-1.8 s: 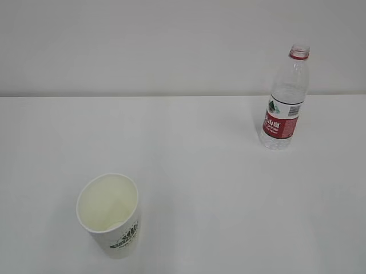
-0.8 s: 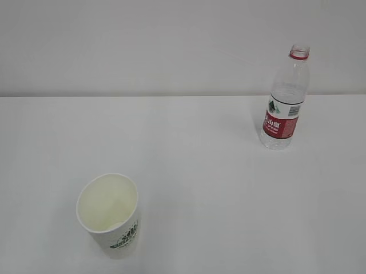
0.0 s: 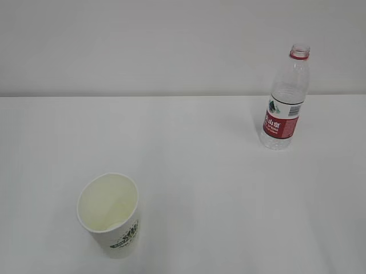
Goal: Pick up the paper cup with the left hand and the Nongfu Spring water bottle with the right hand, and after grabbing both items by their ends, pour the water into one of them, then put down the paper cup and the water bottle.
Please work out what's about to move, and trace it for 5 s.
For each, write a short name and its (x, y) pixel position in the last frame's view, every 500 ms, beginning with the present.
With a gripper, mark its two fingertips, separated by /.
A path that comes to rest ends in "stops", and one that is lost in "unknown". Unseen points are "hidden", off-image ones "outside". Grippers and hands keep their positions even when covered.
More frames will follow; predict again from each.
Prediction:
robot's left gripper: outside outside outside/(24, 148) outside/(27, 192) (21, 192)/(44, 200) (24, 192)/(46, 201) (29, 197)/(51, 206) (42, 221)/(69, 239) (50, 207)/(76, 230) (60, 214)/(83, 242) (64, 218)/(85, 247)
robot's right gripper: outside outside (360, 128)/outside (350, 175)/outside (354, 159)/outside (349, 159)/outside (339, 158)/outside (332, 155)/outside (316, 186)/(350, 173) (315, 198)/(347, 186) (318, 196)/(350, 185)

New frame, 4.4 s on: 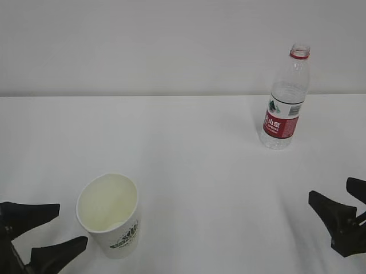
white paper cup with green logo: (109, 214) (109, 214) (109, 214) (110, 213) (112, 208) (115, 197) (115, 185) (116, 179) (117, 178) (119, 177) (120, 176)
robot's left gripper: (59, 213)/(82, 241) (64, 218)/(85, 247) (67, 221)/(87, 251) (73, 207)/(92, 236) (84, 222)/(101, 251) (93, 192)/(111, 217) (80, 181)/(102, 201) (84, 184)/(105, 205) (87, 183)/(108, 203) (98, 179)/(119, 202) (100, 180)/(123, 200)

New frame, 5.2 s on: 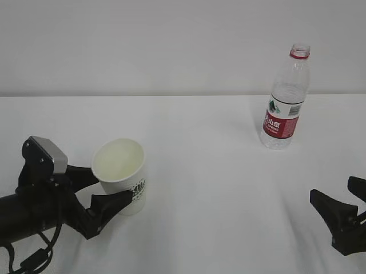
white paper cup with green logo: (121, 175) (130, 168) (139, 160) (139, 159) (145, 154) (148, 155) (153, 153) (155, 152) (157, 150) (160, 150) (163, 151)
robot's left gripper: (105, 175)/(128, 195) (119, 162)/(142, 180) (124, 165)/(146, 183) (124, 162)/(146, 178) (129, 151)/(151, 168) (132, 160)/(153, 177) (139, 152)/(159, 169) (141, 151)/(161, 168) (143, 152)/(163, 168) (146, 148)/(164, 163) (150, 151)/(165, 165)
robot's right gripper: (315, 197)/(347, 185) (314, 199)/(347, 186) (314, 202)/(345, 189) (312, 202)/(344, 190) (312, 203)/(343, 190) (312, 203)/(343, 190) (311, 203)/(343, 190) (311, 203)/(343, 190) (309, 205)/(339, 191) stops

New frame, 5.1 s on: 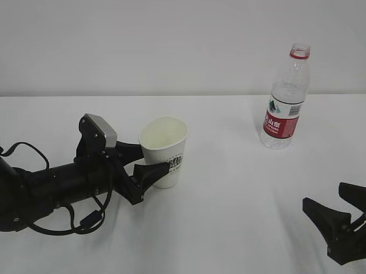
white paper cup with green logo: (164, 151) (164, 147) (160, 146) (168, 158) (173, 174) (174, 178) (171, 160) (170, 172) (169, 173) (169, 169) (169, 168)
robot's left gripper: (150, 151)/(165, 165) (151, 149)/(166, 164) (145, 147)/(160, 165) (154, 156)/(165, 179) (161, 180)/(167, 209) (161, 172)/(167, 203) (159, 155)/(164, 187) (158, 169)/(159, 205) (158, 170)/(159, 205) (158, 166)/(160, 200) (158, 166)/(160, 199)
robot's right gripper: (307, 205)/(338, 191) (307, 205)/(338, 191) (307, 205)/(338, 191) (307, 206)/(338, 191) (310, 204)/(341, 190) (312, 201)/(344, 188) (311, 193)/(342, 180) (315, 191)/(348, 179) (311, 159)/(344, 149) (291, 154)/(321, 142) (285, 139)/(314, 130)

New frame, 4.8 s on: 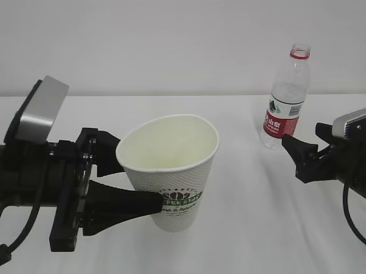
white paper cup with green logo: (169, 168) (169, 168) (169, 168) (169, 168) (168, 164) (168, 161) (168, 161) (168, 161) (168, 161) (168, 164) (168, 165)
clear water bottle with red label: (286, 99) (286, 99) (286, 99) (286, 99) (285, 97) (282, 95) (279, 94) (279, 94) (279, 94) (276, 97) (283, 87)
robot's left gripper: (158, 166)/(160, 199) (158, 166)/(160, 199) (158, 166)/(160, 199) (158, 166)/(160, 198) (158, 161)/(160, 192) (158, 160)/(160, 191) (158, 160)/(160, 190) (158, 160)/(160, 190) (157, 160)/(160, 190) (158, 162)/(160, 193) (158, 163)/(160, 194)
robot's right gripper: (286, 141)/(315, 131) (279, 136)/(307, 127) (277, 131)/(304, 125) (273, 123)/(300, 116) (270, 110)/(297, 103) (264, 114)/(289, 107) (259, 121)/(284, 114) (256, 111)/(282, 103) (258, 107)/(278, 101) (253, 111)/(272, 104) (260, 107)/(279, 99)

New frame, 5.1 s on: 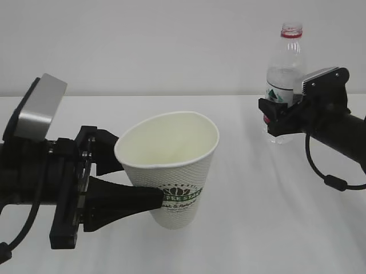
white paper cup with green logo: (168, 166) (168, 167) (169, 173) (169, 176) (169, 177) (170, 179) (173, 182) (173, 182) (172, 177) stops
clear water bottle with red label: (285, 85) (298, 63) (311, 62) (318, 62) (314, 69) (306, 76) (283, 81) (269, 84) (270, 81) (268, 74) (264, 71)
robot's left gripper: (158, 163)/(160, 194) (158, 165)/(160, 196) (158, 171)/(159, 204) (158, 174)/(158, 207) (158, 174)/(158, 207) (158, 175)/(159, 208) (161, 177)/(161, 211) (161, 178)/(161, 212) (161, 177)/(160, 211) (159, 174)/(158, 211) (159, 174)/(158, 211)
robot's right gripper: (261, 104)/(282, 95) (272, 87)/(294, 74) (280, 90)/(304, 76) (283, 92)/(307, 75) (280, 100)/(302, 80) (270, 110)/(290, 88) (250, 121)/(267, 95) (238, 132)/(254, 101) (245, 125)/(261, 92) (244, 107)/(261, 72) (246, 106)/(261, 69)

